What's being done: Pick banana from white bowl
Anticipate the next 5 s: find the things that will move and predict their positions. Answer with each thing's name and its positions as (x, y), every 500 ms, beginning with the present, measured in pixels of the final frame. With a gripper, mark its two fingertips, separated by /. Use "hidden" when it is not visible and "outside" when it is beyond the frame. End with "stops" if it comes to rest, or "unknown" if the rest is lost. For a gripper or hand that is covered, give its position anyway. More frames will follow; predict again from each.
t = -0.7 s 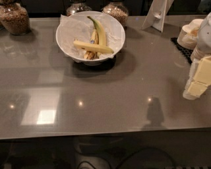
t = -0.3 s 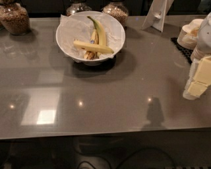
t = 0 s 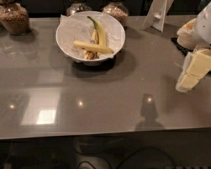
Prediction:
robot gripper: (181, 90)/(178, 33) (152, 70)/(156, 17) (132, 59)/(139, 9) (119, 54)/(127, 6) (111, 50)/(121, 5) (104, 46)/(111, 15) (100, 43)/(104, 26) (94, 50)/(97, 31) (89, 52)/(92, 36) (91, 55)/(93, 40) (94, 55)/(96, 42)

